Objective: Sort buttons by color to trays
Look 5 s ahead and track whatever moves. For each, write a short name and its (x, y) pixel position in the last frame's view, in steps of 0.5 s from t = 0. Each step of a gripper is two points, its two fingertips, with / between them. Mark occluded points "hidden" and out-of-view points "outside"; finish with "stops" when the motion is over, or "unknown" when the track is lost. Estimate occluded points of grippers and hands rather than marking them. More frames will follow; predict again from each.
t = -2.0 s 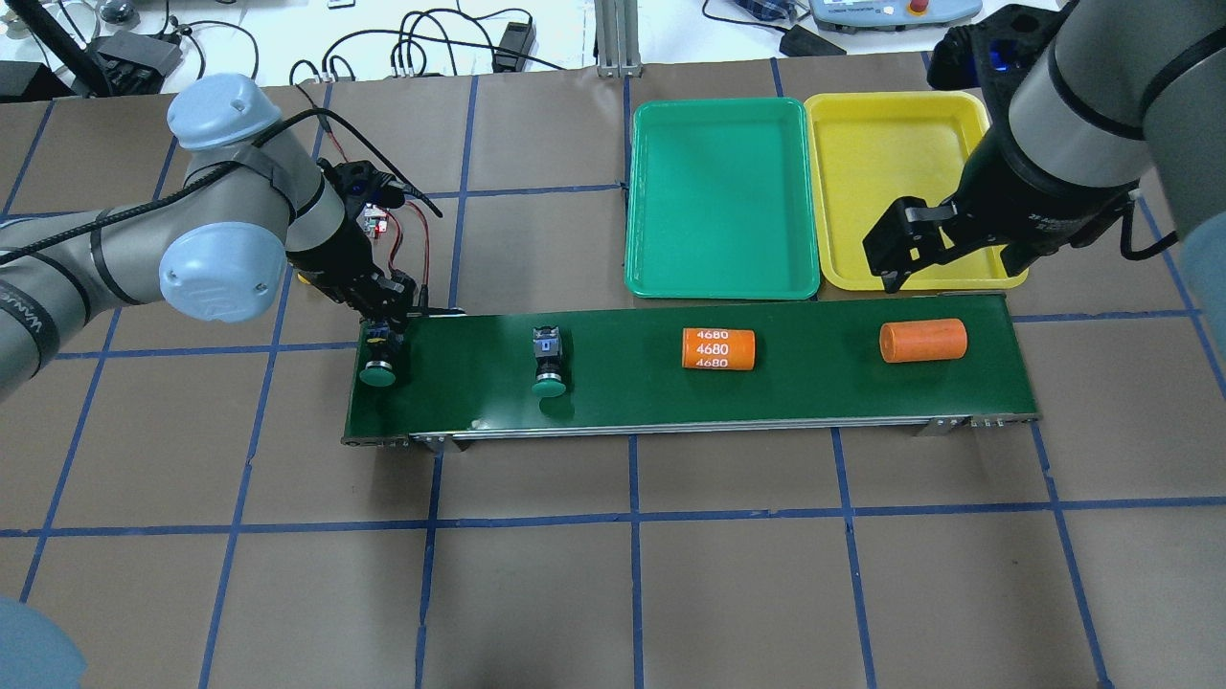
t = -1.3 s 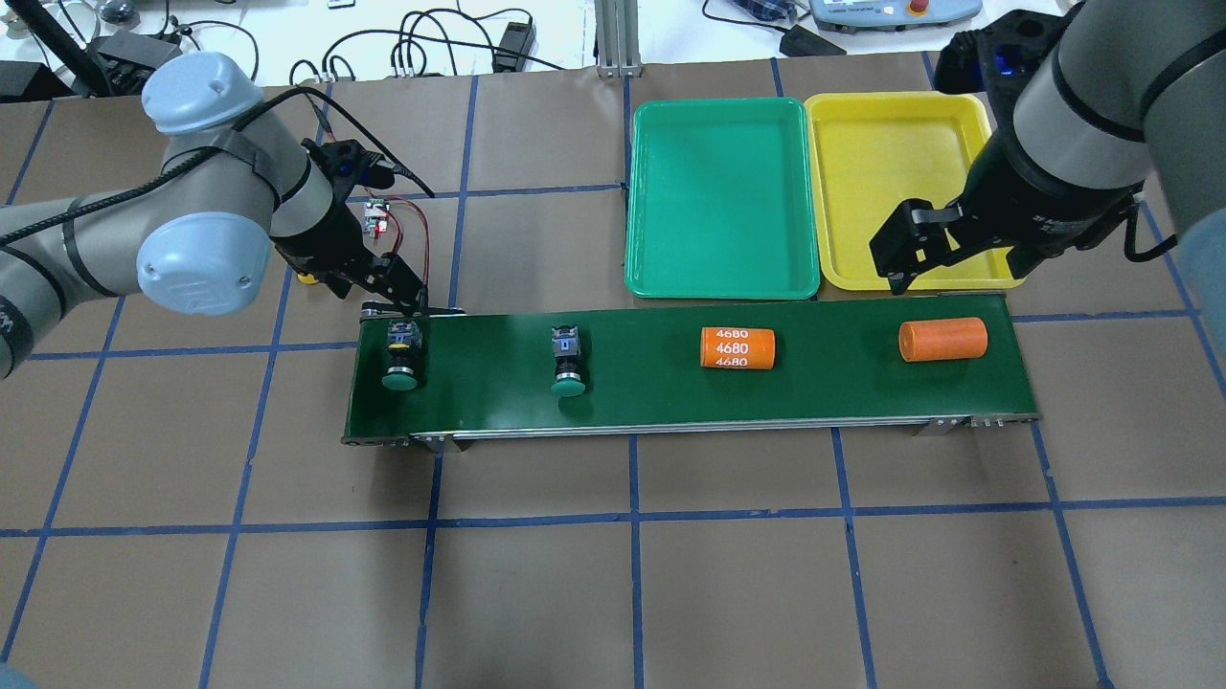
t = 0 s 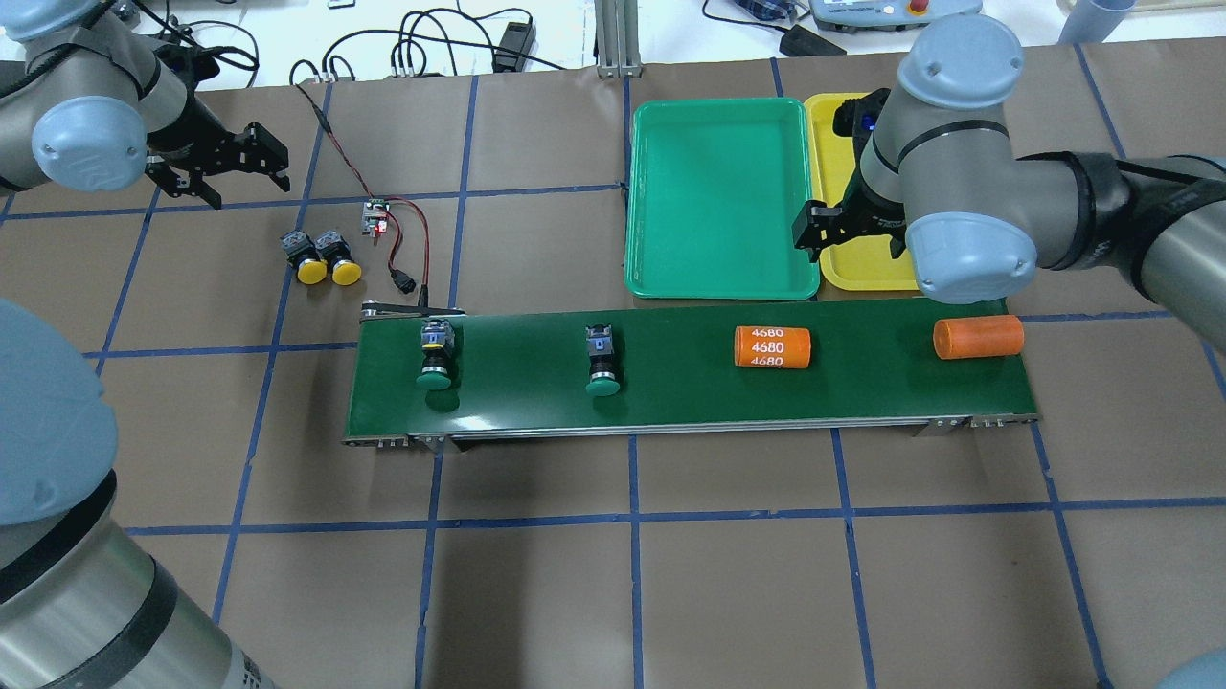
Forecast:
green push button: (435, 356) (448, 356) (462, 354) (475, 354) (489, 354) (502, 352) (516, 352) (529, 352) (543, 352) (557, 350) (572, 350)
green push button: (601, 360) (615, 360) (628, 360) (642, 358) (655, 358) (669, 358) (682, 356) (697, 356) (711, 356) (725, 356) (741, 356)
yellow push button: (303, 256) (303, 256) (303, 256) (303, 256) (291, 251) (278, 255) (326, 280) (340, 311) (355, 343) (374, 351) (401, 354)
orange cylinder marked 4680: (772, 346) (785, 346) (799, 346) (812, 345) (826, 344) (839, 345) (851, 346) (864, 345) (878, 343) (891, 342) (900, 341)
plain orange cylinder: (979, 337) (992, 335) (1006, 335) (1021, 333) (1081, 354) (1105, 358) stops
robot's left gripper: (223, 204)/(285, 187) (244, 225)/(302, 203) (261, 249)/(316, 225) (274, 255)/(316, 237) (277, 244)/(303, 236) (272, 237)/(299, 235) (328, 263)/(353, 267) (344, 314)/(370, 318) (353, 331)/(378, 335) (375, 330)/(401, 333) (373, 325)/(413, 331)
robot's right gripper: (814, 252)/(889, 250) (757, 274)/(830, 272) (730, 280)/(805, 286) (779, 288)/(855, 292) (787, 302)/(863, 304) (785, 313)/(861, 314) (784, 320)/(860, 321) (785, 317)/(861, 319) (785, 316)/(861, 318) (784, 311)/(860, 313) (780, 307)/(856, 309)

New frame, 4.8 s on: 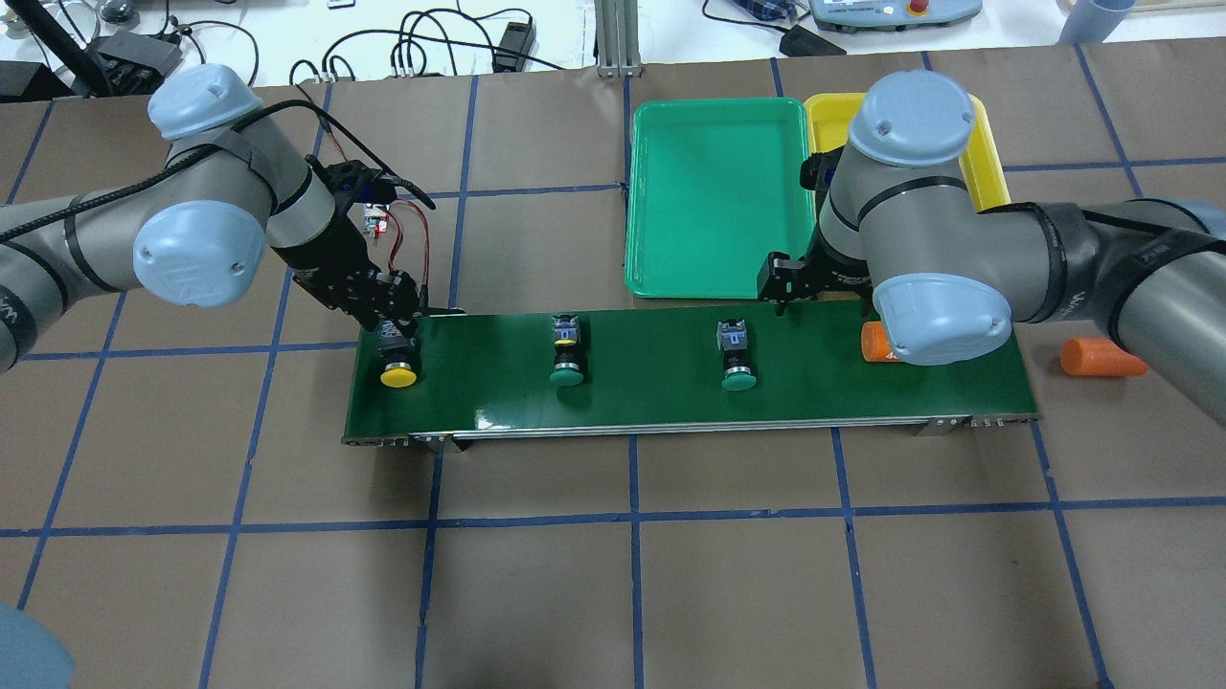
green push button: (567, 350) (582, 350) (597, 350) (611, 349) (625, 348) (639, 347) (654, 346) (668, 345) (683, 344) (699, 344) (714, 344)
green push button: (736, 356) (751, 356) (766, 356) (782, 356) (775, 290) (765, 254) (755, 233) (745, 211) stops
yellow push button: (396, 354) (412, 352) (427, 352) (441, 351) (454, 350) (469, 350) (483, 350) (498, 350) (512, 349) (527, 348) (541, 348)
yellow push button: hidden (339, 258) (339, 258) (339, 258) (339, 258) (339, 258) (339, 258) (339, 258) (334, 256) (322, 248) (316, 283)
orange cylinder marked 4680: (900, 341) hidden (943, 341) (952, 339) (966, 337) (981, 336) (996, 336) (1011, 335) hidden (1079, 392) (1072, 403)
robot's left gripper: (379, 328)/(409, 333) (345, 304)/(406, 314) (239, 238)/(308, 249) (215, 212)/(283, 218) (233, 213)/(298, 217) (266, 228)/(327, 220) (283, 244)/(341, 229) (295, 263)/(352, 243) (312, 263)/(347, 250) (308, 247)/(337, 240) (293, 256)/(324, 251)
robot's right gripper: (782, 306)/(858, 308) (773, 312)/(849, 314) (738, 333)/(813, 336) (754, 351)/(808, 350) (762, 297)/(788, 297) (747, 193)/(773, 193) (755, 179)/(815, 176) (784, 205)/(864, 202) (809, 316)/(889, 314) (786, 340)/(864, 341) (726, 343)/(804, 349)

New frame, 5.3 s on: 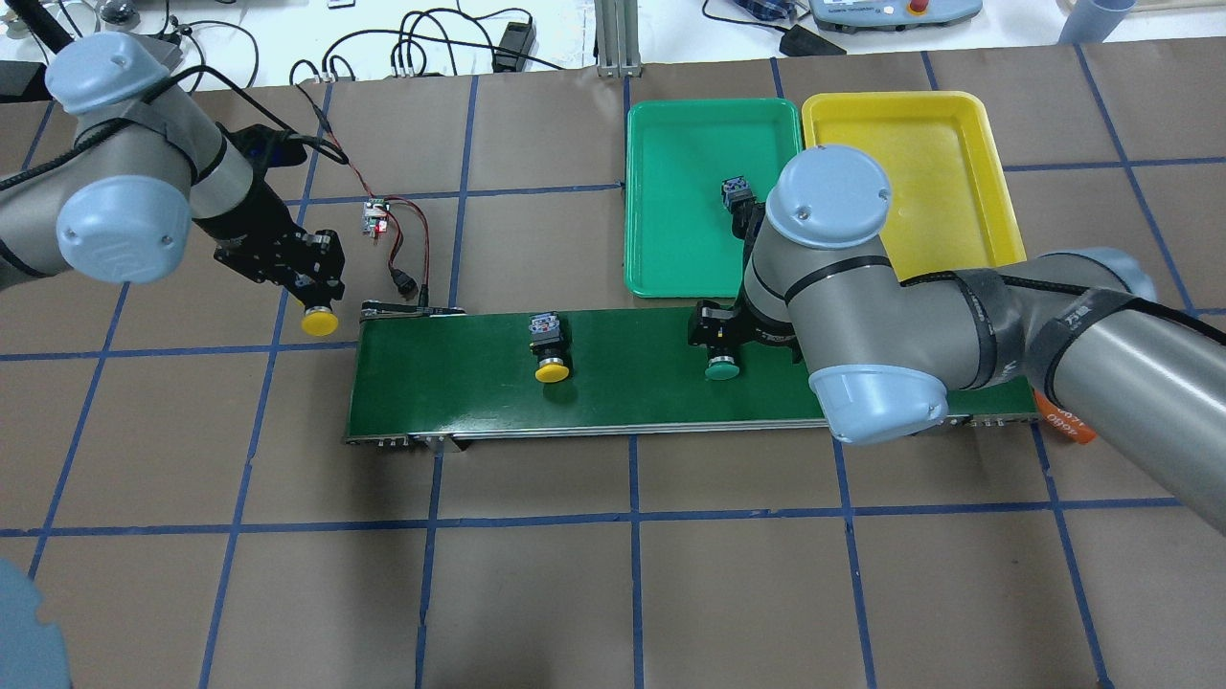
green push button: (722, 344) (736, 344) (743, 334) (735, 237) (718, 224) (703, 224) stops
yellow push button: (548, 348) (563, 348) (577, 346) (590, 346) (604, 346) (617, 346) (631, 345) (644, 344) (659, 343) (673, 343) (686, 343)
yellow push button: (314, 304) (374, 330) (381, 345) (383, 356) (398, 357) (414, 356) (428, 356) (441, 356) (454, 355) (468, 354) (481, 354)
robot's left gripper: (309, 293)/(340, 292) (368, 315)/(399, 320) (379, 328)/(407, 337) (379, 342)/(407, 351) (354, 313)/(411, 330) (315, 293)/(384, 309) (257, 311)/(344, 322) (219, 290)/(318, 290) (206, 279)/(306, 284) (213, 297)/(315, 297) (229, 301)/(332, 293)
robot's right gripper: (716, 348)/(792, 353) (713, 352)/(784, 356) (729, 336)/(759, 338) (726, 244)/(749, 245) (714, 197)/(749, 198) (765, 188)/(837, 184) (842, 273)/(919, 267) (835, 313)/(909, 308) (833, 315)/(907, 310) (832, 305)/(905, 301) (819, 297)/(893, 291)

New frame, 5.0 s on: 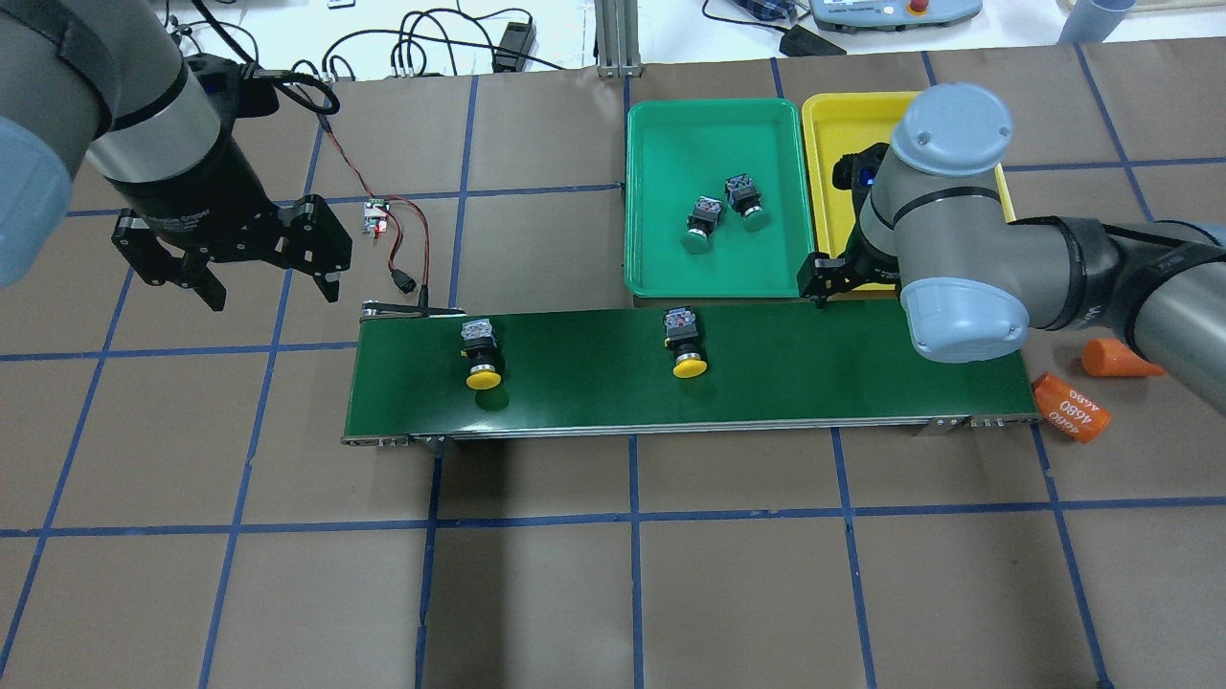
yellow push button: (686, 343) (699, 343) (713, 343) (728, 343) (744, 339) (777, 288) (828, 216) (863, 214) stops
yellow push button: (481, 354) (495, 354) (510, 354) (523, 352) (538, 352) (552, 352) (565, 352) (579, 350) (594, 350) (609, 350) (624, 350)
robot's left gripper: (228, 301)/(331, 293) (265, 289)/(364, 278) (266, 290)/(365, 278) (267, 283)/(366, 271) stops
robot's right gripper: (821, 297)/(895, 292) (768, 291)/(843, 287) (719, 310)/(794, 307) (710, 326)/(784, 323) (714, 337)/(777, 333) (741, 291)/(772, 288) (824, 188)/(855, 187) (855, 177)/(907, 176) (852, 172)/(933, 170) (810, 252)/(891, 246) (805, 306)/(881, 300)

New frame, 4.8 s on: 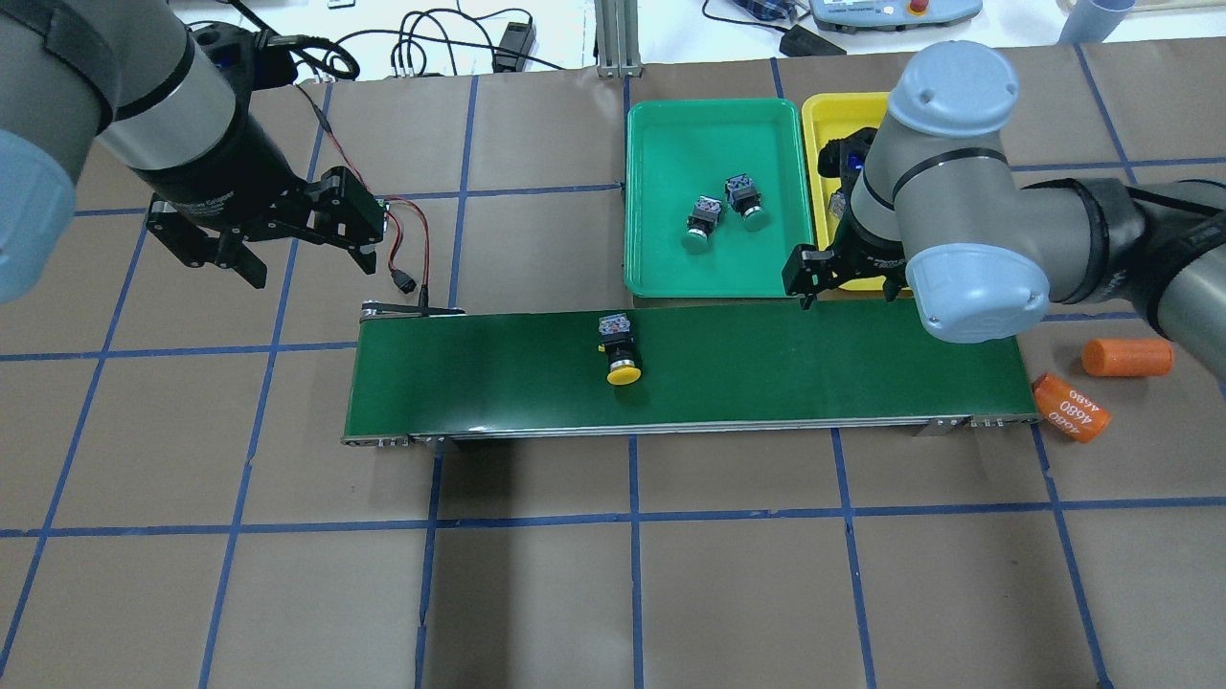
yellow push button: (619, 350) (634, 349) (648, 348) (662, 347) (676, 346) (691, 346) (706, 345) (721, 344) (734, 344) (749, 344) (763, 344)
robot's right gripper: (806, 298)/(883, 291) (805, 313)/(879, 307) (804, 315)/(879, 309) (804, 317)/(879, 311) (805, 316)/(879, 310) (805, 318)/(879, 312) (804, 319)/(879, 314) (804, 320)/(878, 315) stops

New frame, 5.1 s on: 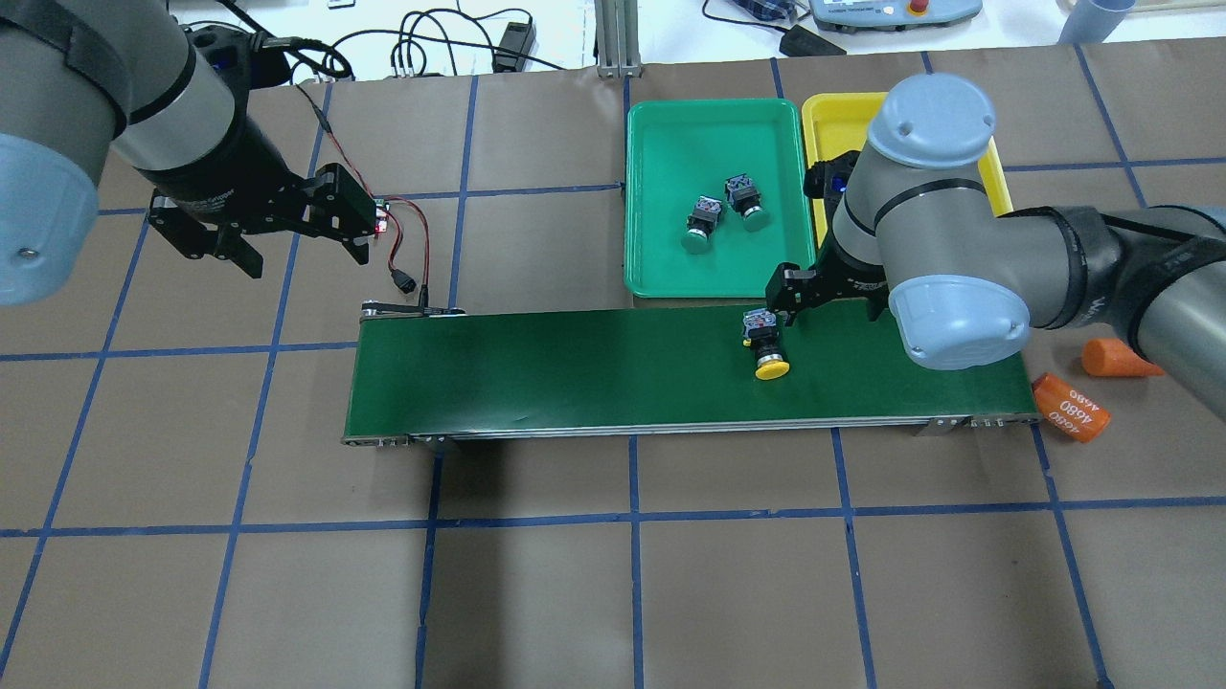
yellow push button: (766, 344) (779, 344) (791, 344) (801, 339) (839, 266) (861, 226) (860, 241) (858, 253) stops
robot's right gripper: (789, 316)/(865, 313) (761, 324)/(836, 317) (752, 326)/(820, 316) (774, 318)/(806, 313) (799, 247)/(831, 243) (864, 182)/(898, 177) (873, 181)/(942, 171) (854, 163)/(932, 151) (853, 163)/(948, 147) (869, 190)/(972, 176) (870, 181)/(976, 173)

